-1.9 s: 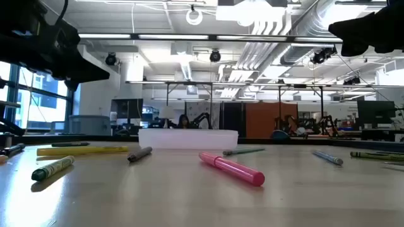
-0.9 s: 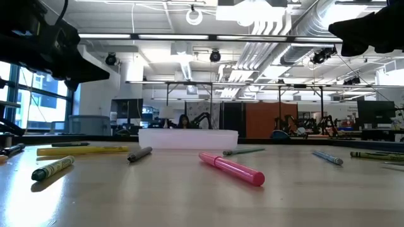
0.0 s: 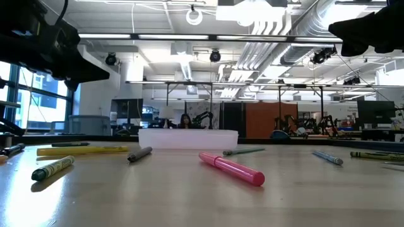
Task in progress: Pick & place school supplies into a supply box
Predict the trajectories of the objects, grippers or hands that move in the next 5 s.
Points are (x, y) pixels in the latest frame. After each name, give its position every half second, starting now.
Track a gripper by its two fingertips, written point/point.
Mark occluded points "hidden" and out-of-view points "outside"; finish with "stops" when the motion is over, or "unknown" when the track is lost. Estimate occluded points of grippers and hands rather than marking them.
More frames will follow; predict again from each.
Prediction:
robot's left gripper: (109, 77)/(108, 75) (109, 77)/(108, 75) (109, 77)/(108, 75) (109, 77)/(108, 75) (109, 77)/(108, 75) (109, 77)/(108, 75) (110, 73)/(110, 72) (110, 77)/(110, 75) (110, 78)/(110, 76) (113, 68)/(113, 65) (108, 89)/(110, 86)
robot's right gripper: (331, 27)/(331, 27) (331, 27)/(331, 27) (331, 27)/(331, 27) (331, 27)/(331, 27) (331, 27)/(331, 27) (331, 27)/(331, 27) (331, 27)/(331, 27) (329, 27)/(329, 27) (325, 17)/(325, 17) (324, 12)/(324, 12) (328, 3)/(328, 3)

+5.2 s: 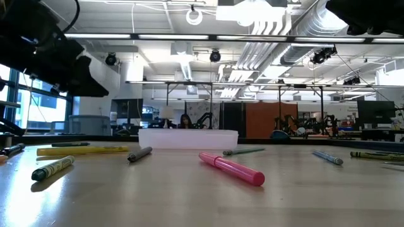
translucent plastic supply box: (188, 139) (188, 139) (188, 139) (188, 139) (188, 139) (189, 139) (191, 139) (194, 139) (195, 139) stops
dark green crayon: (71, 144) (71, 144) (71, 144) (71, 144) (86, 145) (102, 145) hidden hidden hidden hidden hidden
robot's left gripper: (104, 97)/(108, 96) (93, 127)/(99, 127) (77, 146)/(85, 147) (81, 149)/(84, 149) (115, 134)/(115, 134) (123, 134)/(127, 132) (135, 157)/(141, 158) (131, 160)/(135, 159) (130, 159)/(131, 159) (143, 117)/(145, 117) (180, 96)/(181, 95)

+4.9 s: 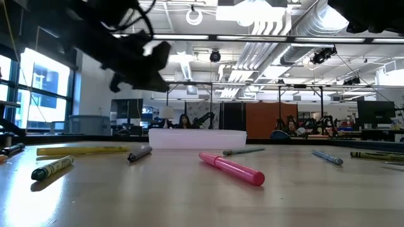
green pencil: (244, 151) (244, 151) (244, 151) (244, 151) (244, 151) (244, 151) (244, 151) (244, 151) (244, 151) (247, 152) (263, 155)
robot's left gripper: (170, 91)/(172, 91) (212, 125)/(215, 125) (216, 130)/(222, 129) (211, 82)/(216, 79) (173, 61)/(178, 59) (170, 43)/(176, 41) (171, 39)/(177, 37) (171, 39)/(176, 37) (171, 40)/(176, 38) (170, 41)/(175, 39) (169, 42)/(173, 41)
robot's right gripper: outside outside outside outside (326, 17)/(326, 17) (305, 13)/(303, 15) (271, 63)/(264, 65) (256, 119)/(247, 120) (243, 151)/(234, 150) (249, 157)/(242, 156) (263, 159)/(260, 159)

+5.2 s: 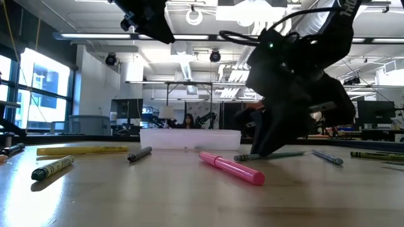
green pencil: (269, 156) (271, 156) (275, 156) (275, 156) (249, 107) (209, 104) (189, 121) (197, 133) (203, 143) (202, 145) (201, 146)
robot's right gripper: (265, 163)/(261, 163) (273, 169)/(263, 165) (281, 186)/(273, 184) (275, 184)/(274, 184) (247, 101)/(247, 101) (195, 107)/(195, 107) (180, 128)/(181, 127) (189, 124)/(189, 122) (204, 137)/(204, 135) (211, 139)/(210, 138) (231, 93)/(229, 92)

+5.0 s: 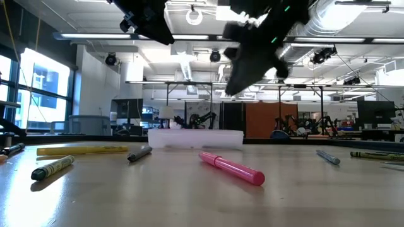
blue-grey pencil: (328, 157) (328, 157) (328, 157) (323, 157) hidden hidden hidden (301, 157) (301, 157) (271, 131) (232, 97)
robot's right gripper: (231, 93)/(229, 92) (293, 103)/(285, 102) (326, 123)/(315, 120) (320, 160)/(308, 158) (307, 183)/(297, 181) (298, 184)/(296, 184) (306, 192)/(297, 191) (307, 187)/(300, 186) (306, 186)/(301, 185) (288, 176)/(287, 175) (210, 97)/(210, 97)

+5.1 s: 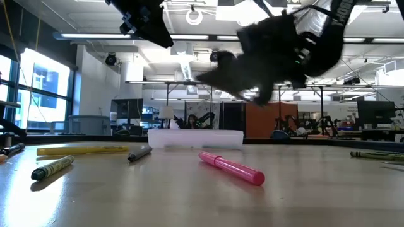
blue-grey pencil: (225, 91) (183, 110) (179, 135) (186, 145) stops
thin dark pencil: (393, 153) (393, 153) (393, 153) (393, 153) (393, 153) (393, 153) (393, 153) (393, 153) (388, 153) (343, 134) (237, 69)
robot's right gripper: (195, 77)/(195, 77) (158, 106)/(158, 106) (156, 121)/(155, 120) (181, 75)/(181, 75) (264, 49)/(264, 49) (333, 97)/(331, 98) outside outside outside/(403, 164) (330, 133)/(330, 133) (223, 82)/(223, 82)

